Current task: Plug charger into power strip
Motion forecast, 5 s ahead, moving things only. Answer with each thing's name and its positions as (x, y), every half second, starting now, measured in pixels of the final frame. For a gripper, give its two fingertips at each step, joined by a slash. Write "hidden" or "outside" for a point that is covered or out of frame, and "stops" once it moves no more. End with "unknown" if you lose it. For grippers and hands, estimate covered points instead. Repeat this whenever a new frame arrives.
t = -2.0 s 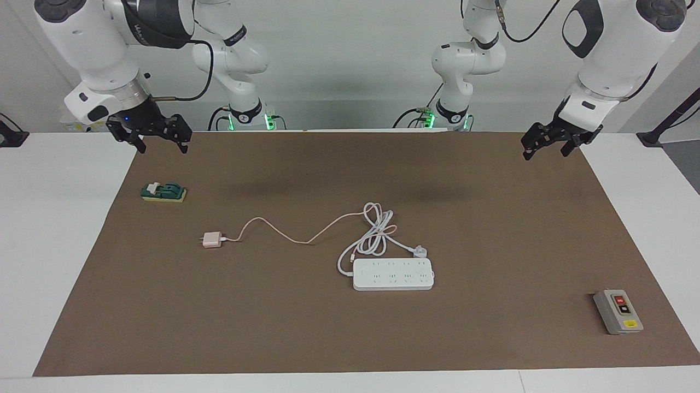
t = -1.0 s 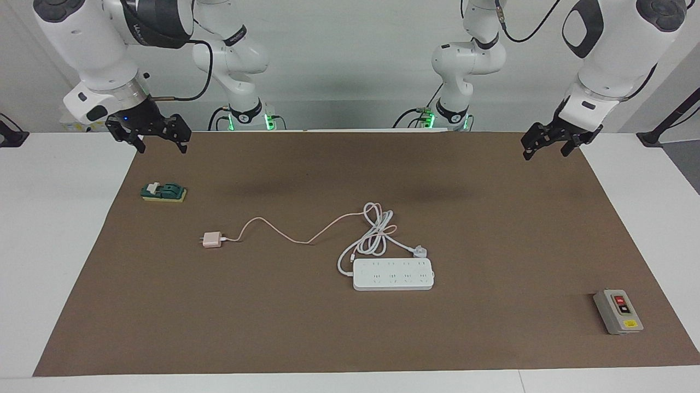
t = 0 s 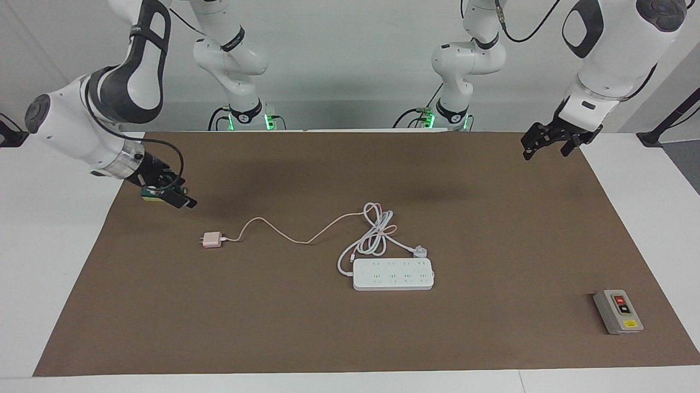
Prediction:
pink charger: (212, 239) (212, 239) (212, 239) (212, 239) (212, 239) (213, 238) (216, 236) (231, 232) (281, 222) (354, 208) (381, 201)
robot's left gripper: (528, 157)/(563, 153) (528, 156)/(563, 153) (525, 159)/(560, 156) (476, 154)/(513, 157) (455, 149)/(491, 155) (451, 148)/(485, 155) (459, 159)/(483, 171) (458, 175)/(477, 186) (455, 185)/(459, 197) (446, 193)/(438, 211) (424, 196)/(419, 217)
robot's right gripper: (188, 192)/(192, 216) (203, 206)/(205, 232) (206, 212)/(208, 237) (205, 217)/(206, 243) (210, 224)/(210, 250) (211, 228)/(212, 249) (214, 234)/(214, 247) (234, 227)/(234, 241) (293, 213)/(293, 229) (360, 201)/(362, 216) (379, 195)/(382, 209)

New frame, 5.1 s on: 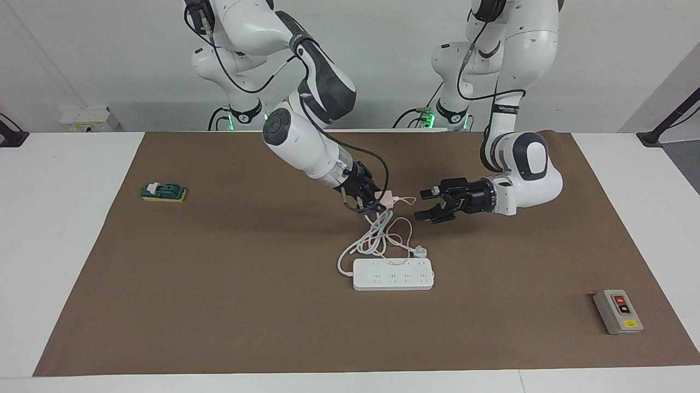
pink charger: (385, 200) (387, 199) (387, 199) (386, 200) (387, 200) (388, 202) (390, 203) (406, 207) (423, 210) (418, 209) (424, 214)
robot's left gripper: (423, 196)/(418, 218) (399, 189)/(397, 212) (395, 188)/(392, 208) (386, 185)/(384, 200) (383, 192)/(382, 199) (388, 195)/(388, 202) (389, 195)/(389, 202) (406, 200)/(409, 207) (423, 202)/(429, 211) (417, 201)/(424, 210) (427, 217)/(435, 226)
robot's right gripper: (379, 195)/(382, 209) (381, 194)/(384, 208) (380, 194)/(383, 209) (379, 195)/(382, 210) (380, 195)/(383, 209) (375, 189)/(379, 217) (341, 193)/(343, 224) (248, 192)/(260, 218) (201, 191)/(229, 206) (149, 189)/(189, 191) (129, 168)/(171, 165)

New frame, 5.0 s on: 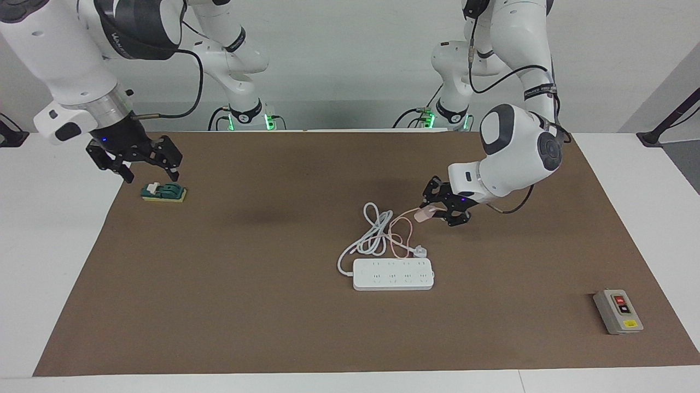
pink charger: (424, 214) (430, 230) (426, 241) (427, 248) (429, 255) (428, 257) (427, 256) (426, 255) (422, 255) (423, 255) (429, 257)
robot's left gripper: (426, 217)/(435, 226) (429, 224)/(437, 234) (428, 237)/(435, 246) (433, 245)/(440, 254) (435, 253)/(441, 262) (431, 253)/(437, 262) (430, 252)/(436, 261) (427, 252)/(433, 261) (426, 252)/(432, 261) (426, 252)/(433, 262) (432, 252)/(439, 261)
robot's right gripper: (129, 168)/(171, 164) (132, 153)/(172, 149) (131, 152)/(171, 148) (131, 151)/(171, 148) (123, 149)/(164, 147) (123, 145)/(164, 144) stops

